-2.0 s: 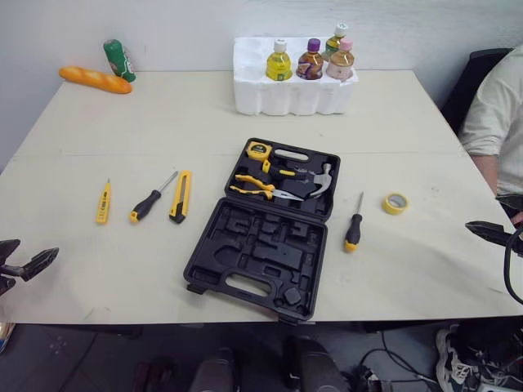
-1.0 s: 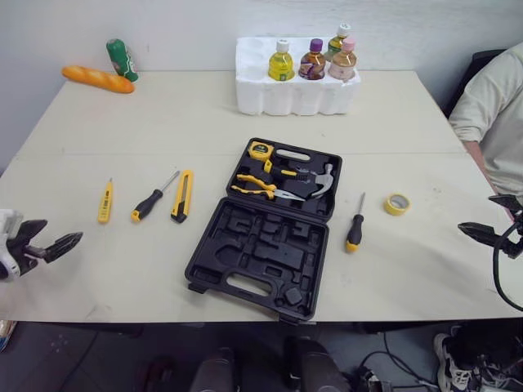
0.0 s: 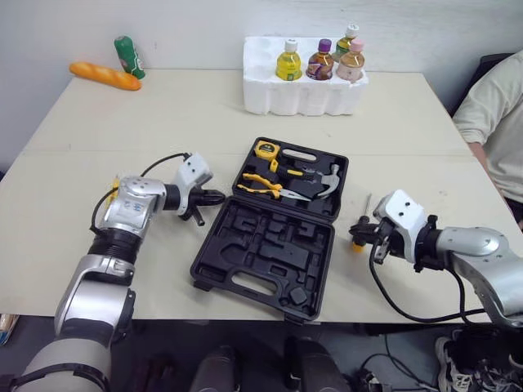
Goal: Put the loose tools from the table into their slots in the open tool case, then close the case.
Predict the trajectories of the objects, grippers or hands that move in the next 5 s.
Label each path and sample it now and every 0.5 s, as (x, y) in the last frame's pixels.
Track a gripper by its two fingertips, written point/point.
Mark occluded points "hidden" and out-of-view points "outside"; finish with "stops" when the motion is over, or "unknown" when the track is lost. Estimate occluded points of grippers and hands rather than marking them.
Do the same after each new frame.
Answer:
black tool case: (273, 229) (274, 229) (270, 234) (270, 235) (271, 237) (270, 238) (268, 238) (271, 238) (278, 239) stops
black and yellow screwdriver: hidden (160, 197) (153, 198) (153, 197) (154, 197) (154, 198) (152, 199) (156, 198) (166, 191) (200, 180) (261, 225)
black and yellow screwdriver: (362, 229) (364, 229) (358, 226) (358, 227) (359, 227) (358, 228) (356, 227) (359, 229) (367, 232) (373, 234) (368, 231)
yellow voltage tester pen: (112, 198) (114, 197) (106, 200) (107, 200) (108, 199) (108, 201) (106, 202) (110, 200) hidden (127, 194) hidden
left gripper: (224, 195)/(226, 198) (234, 192)/(234, 196) (224, 204)/(223, 209) (195, 212)/(196, 216) (166, 219)/(168, 222) (53, 238)/(67, 245) (52, 218)/(79, 229) (126, 198)/(153, 211) (155, 192)/(168, 202) (190, 180)/(194, 192) (250, 223)/(244, 231)
right gripper: (349, 232)/(351, 228) (335, 227)/(337, 224) (327, 222)/(328, 219) (350, 216)/(353, 210) (374, 209)/(378, 202) (463, 228)/(476, 208) (456, 218)/(478, 188) (380, 214)/(395, 170) (370, 222)/(385, 180) (375, 244)/(393, 204) (380, 259)/(402, 219)

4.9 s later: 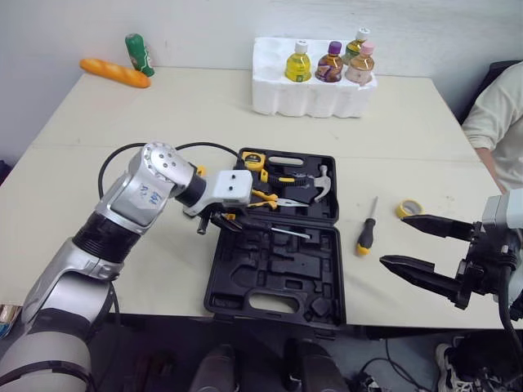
black and yellow screwdriver: (261, 225) (265, 225) (267, 226) (264, 228) (261, 230) (261, 233) (266, 235) (265, 233) (262, 233) (258, 234) (265, 233)
yellow voltage tester pen: hidden (123, 190) (123, 193) (122, 193) (121, 194) (124, 198) (134, 201) (131, 200) (126, 200) (120, 201) (126, 198)
yellow utility knife: (195, 192) (197, 192) (198, 192) (197, 192) (196, 192) (198, 196) (204, 201) (203, 199) (199, 198) (195, 198) (200, 196)
left gripper: (249, 223)/(243, 231) (253, 221)/(248, 229) (256, 225)/(250, 232) (261, 223)/(259, 229) (267, 221)/(267, 226) (270, 228)/(269, 232) (275, 229)/(273, 233) (273, 230)/(272, 234) (256, 220)/(259, 229) (226, 203)/(236, 221) (70, 240)/(100, 244)
right gripper: (379, 259)/(401, 218) (384, 261)/(407, 221) (387, 258)/(410, 221) (381, 256)/(405, 220) (376, 255)/(399, 220) (379, 242)/(405, 211) (378, 244)/(404, 216) (371, 249)/(396, 221) (383, 253)/(409, 226) (406, 255)/(435, 231) (470, 251)/(506, 233)

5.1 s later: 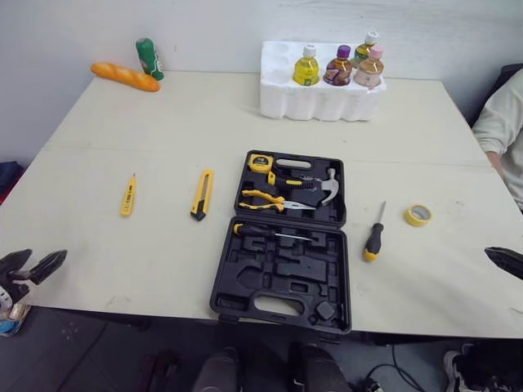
black tool case: (285, 241) (282, 241) (275, 240) stops
black and yellow screwdriver: (266, 233) (262, 234) stops
black and yellow screwdriver: (375, 236) (372, 235) (364, 231) (368, 230) (362, 209) (299, 245) (297, 247) stops
yellow voltage tester pen: (128, 197) (124, 197) hidden hidden (117, 198) (121, 196) (118, 197) stops
yellow utility knife: (202, 195) (198, 196) hidden hidden (190, 197) stops
left gripper: (32, 250)/(67, 250) (146, 206)/(169, 228) (262, 203)/(257, 254) (263, 203)/(257, 253) (230, 210)/(228, 254) (194, 223)/(194, 265) (203, 219)/(204, 261) (212, 217)/(212, 258) (215, 215)/(215, 257) (215, 215)/(215, 255) (221, 213)/(221, 253)
right gripper: (485, 250)/(521, 233) (397, 242)/(433, 229) (347, 250)/(379, 242) (364, 247)/(377, 241) (360, 229)/(378, 220) (319, 259)/(322, 241) (321, 263)/(324, 228) (301, 252)/(304, 232) (285, 248)/(288, 242) stops

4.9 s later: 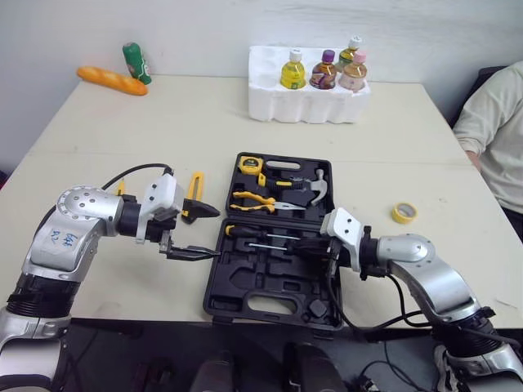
yellow voltage tester pen: (119, 201) (119, 199) (119, 200) (120, 200) (121, 200) (123, 198) (125, 196) (127, 195) (142, 193) (189, 207) (256, 251)
left gripper: (221, 214)/(221, 253) (222, 212)/(223, 252) (208, 218)/(211, 254) (148, 230)/(161, 252) (87, 242)/(112, 250) (87, 230)/(116, 235) (102, 213)/(133, 217) (117, 201)/(140, 203) (138, 195)/(146, 198) (184, 206)/(186, 213) (247, 244)/(242, 254)
right gripper: (285, 250)/(288, 244) (284, 247)/(287, 241) (298, 248)/(303, 241) (370, 246)/(389, 236) (442, 245)/(476, 231) (425, 245)/(450, 218) (387, 247)/(397, 204) (355, 246)/(356, 194) (345, 247)/(348, 197) (354, 260)/(362, 213) (364, 283)/(378, 238)

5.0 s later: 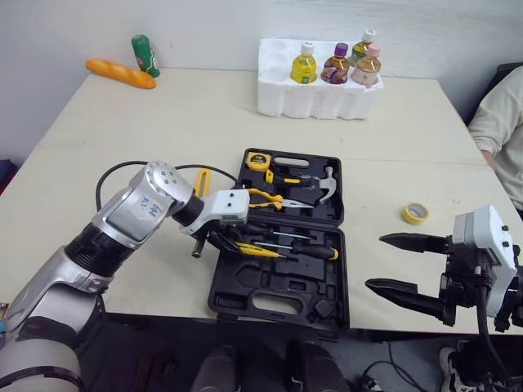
yellow utility knife: (199, 194) (201, 194) (199, 193) (201, 193) (203, 194) (199, 194) (201, 194) (200, 194) (197, 194) (193, 193) (213, 214)
left gripper: (247, 244)/(242, 254) (256, 245)/(251, 254) (267, 230)/(245, 260) (266, 239)/(254, 255) (265, 246)/(262, 250) (227, 227)/(224, 244) (109, 214)/(137, 225) (155, 203)/(182, 208) (184, 196)/(207, 198) (186, 195)/(200, 198) (207, 213)/(215, 219)
right gripper: (364, 283)/(378, 238) (365, 283)/(382, 240) (364, 285)/(381, 242) (364, 282)/(380, 239) (364, 281)/(379, 238) (404, 262)/(428, 230) (485, 248)/(511, 224) (431, 246)/(452, 210) (396, 246)/(414, 204) (386, 250)/(407, 209) (385, 266)/(406, 225)

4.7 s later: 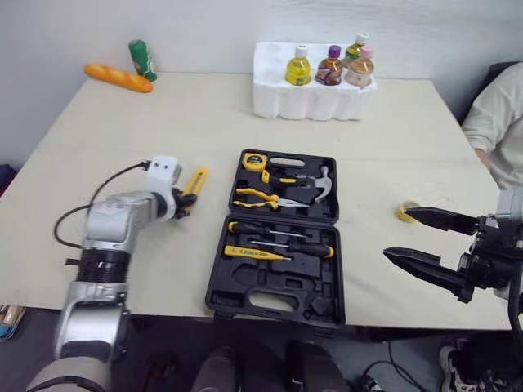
yellow utility knife: (191, 193) (228, 227) (265, 262) (278, 279) (278, 279) (277, 279) stops
left gripper: (186, 194)/(198, 198) (221, 226)/(226, 233) (256, 257)/(255, 268) (280, 256)/(267, 296) (294, 258)/(285, 279) (280, 273)/(277, 278) (256, 247)/(257, 262) (191, 209)/(202, 233) (184, 195)/(196, 223) (254, 170)/(259, 213) (265, 162)/(270, 210)
right gripper: (382, 252)/(404, 211) (387, 276)/(407, 235) (392, 301)/(411, 260) (388, 305)/(406, 265) (384, 304)/(401, 264) (382, 305)/(399, 265) (399, 293)/(421, 258) (457, 268)/(484, 242) (467, 243)/(487, 216) (409, 224)/(424, 192) (394, 228)/(406, 202)

